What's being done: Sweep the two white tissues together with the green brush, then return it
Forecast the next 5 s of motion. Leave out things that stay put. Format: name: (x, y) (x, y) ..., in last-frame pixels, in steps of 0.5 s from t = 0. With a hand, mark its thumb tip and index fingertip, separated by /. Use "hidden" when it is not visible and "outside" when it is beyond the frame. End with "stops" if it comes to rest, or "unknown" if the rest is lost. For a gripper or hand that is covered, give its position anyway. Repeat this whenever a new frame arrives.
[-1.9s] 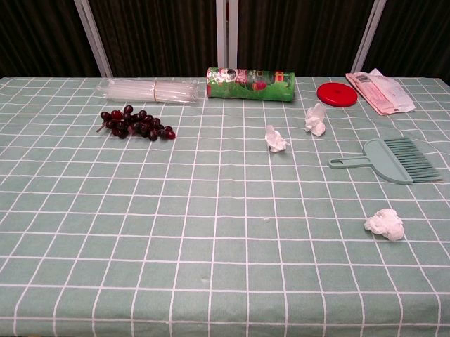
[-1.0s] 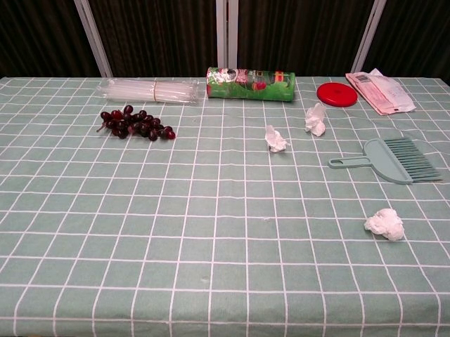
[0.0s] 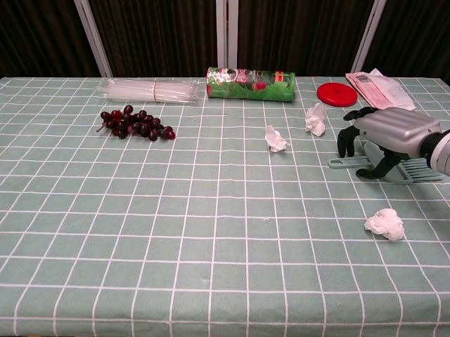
green hand brush: (391, 161) (391, 161) (391, 158) (352, 130) (294, 112) (266, 139) (272, 155) (298, 108) (300, 116) (298, 111) (298, 109)
small crumpled white tissue: (276, 140) (276, 140) (276, 140) (276, 140) (276, 140) (267, 148) (261, 176) stops
elongated crumpled white tissue: (316, 120) (316, 120) (316, 120) (316, 120) (316, 120) (316, 120) (316, 120) (316, 120) (316, 118) (311, 125) (306, 133)
silver and black robot hand: (357, 173)/(342, 156) (354, 170)/(339, 155) (351, 166)/(339, 152) (321, 124)/(310, 110) (265, 103)/(254, 91) (237, 131)/(225, 121) (250, 149)/(234, 135) (277, 97)/(264, 82) (275, 105)/(265, 93) (276, 99)/(264, 84) (276, 96)/(264, 81)

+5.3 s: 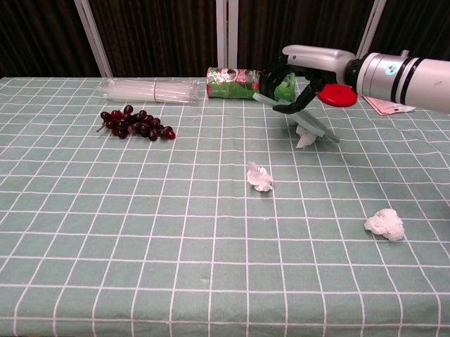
green hand brush: (301, 118) (277, 134) (300, 133) (391, 145) (424, 183) (370, 190) (308, 160) (291, 134) (361, 121) (425, 150) (419, 168)
small crumpled white tissue: (259, 178) (259, 178) (257, 179) (257, 179) (257, 179) (257, 179) (253, 178) (246, 177) stops
elongated crumpled white tissue: (306, 134) (279, 161) (271, 172) (271, 172) (271, 172) (271, 172) (268, 170) (264, 167) stops
round crumpled white tissue: (385, 224) (385, 224) (385, 224) (385, 224) (385, 224) (363, 212) (309, 191) (276, 185) stops
silver and black robot hand: (274, 108)/(265, 97) (256, 119)/(245, 104) (285, 114)/(272, 92) (380, 118)/(369, 93) (412, 157)/(406, 133) (352, 159)/(351, 139) (286, 132)/(286, 113) (269, 107)/(268, 86) (336, 100)/(332, 81) (402, 131)/(388, 112) (412, 137)/(387, 113)

